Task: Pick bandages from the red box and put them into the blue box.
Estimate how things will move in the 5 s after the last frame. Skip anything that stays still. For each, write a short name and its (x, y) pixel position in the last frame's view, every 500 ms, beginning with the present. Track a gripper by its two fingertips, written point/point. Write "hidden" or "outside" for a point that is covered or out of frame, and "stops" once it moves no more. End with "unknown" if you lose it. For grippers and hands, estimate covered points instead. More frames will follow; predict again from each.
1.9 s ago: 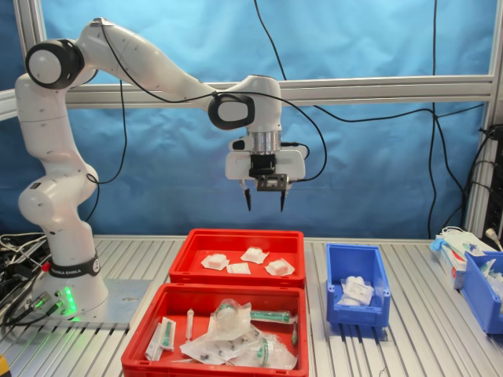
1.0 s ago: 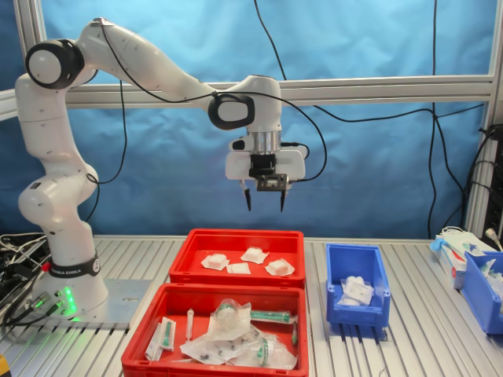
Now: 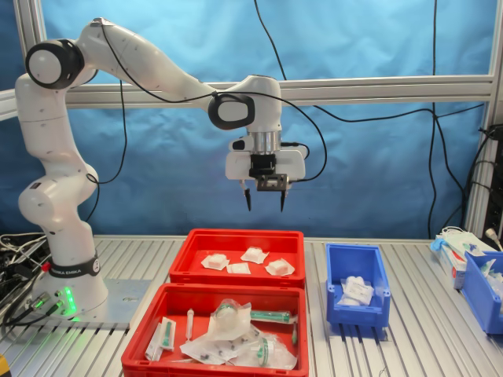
gripper: (252, 206)/(282, 207) (252, 206)/(282, 207) (252, 206)/(282, 207) (245, 213)/(275, 215) (246, 219)/(274, 219) (250, 237)/(277, 237) (250, 246)/(277, 246) (252, 255)/(277, 256) (250, 257)/(275, 259) (250, 253)/(274, 253) (250, 250)/(274, 248)

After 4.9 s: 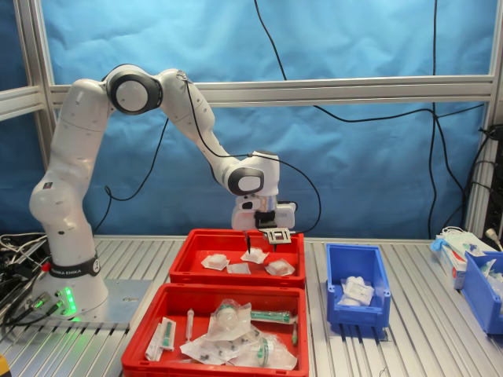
white wrapped bandage roll: (255, 255) (255, 255) (255, 255) (255, 255) (254, 255) (254, 256) (254, 256) (256, 257) (262, 262) (265, 258) (288, 225)
gripper: (251, 250)/(275, 248) (246, 255)/(270, 254) (247, 255)/(270, 253) (246, 252)/(268, 249) (243, 254)/(265, 252) (243, 255)/(265, 253) (246, 256)/(264, 254) (252, 255)/(262, 254) (261, 259)/(265, 258) (266, 258)/(270, 258) (286, 222)/(291, 221)

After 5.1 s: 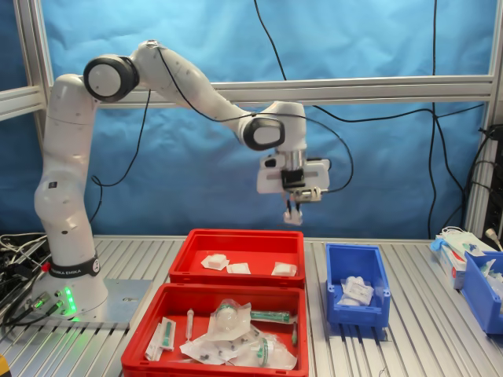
white wrapped bandage roll: (293, 218) (321, 196) (344, 201) (358, 232) (364, 240) (367, 237) (368, 236) (367, 272) (367, 295) stops
gripper: (291, 216)/(296, 215) (320, 191)/(325, 190) (342, 199)/(347, 198) (355, 228)/(361, 227) (360, 235)/(367, 234) (363, 233)/(369, 232) (365, 231)/(371, 231) (361, 232)/(376, 230) (354, 233)/(383, 229) (352, 233)/(386, 228) (350, 223)/(383, 218)

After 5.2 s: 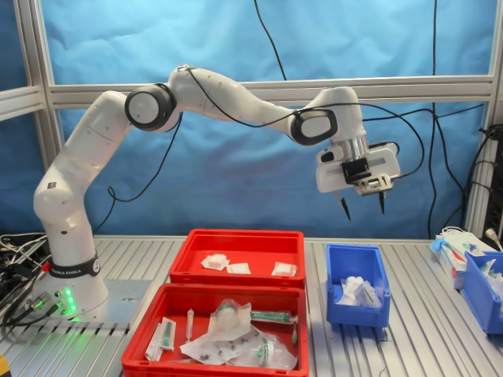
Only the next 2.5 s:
gripper: (348, 213)/(380, 207) (330, 183)/(359, 175) (300, 180)/(329, 175) (281, 194)/(311, 191) (272, 212)/(303, 211) (271, 209)/(302, 207)

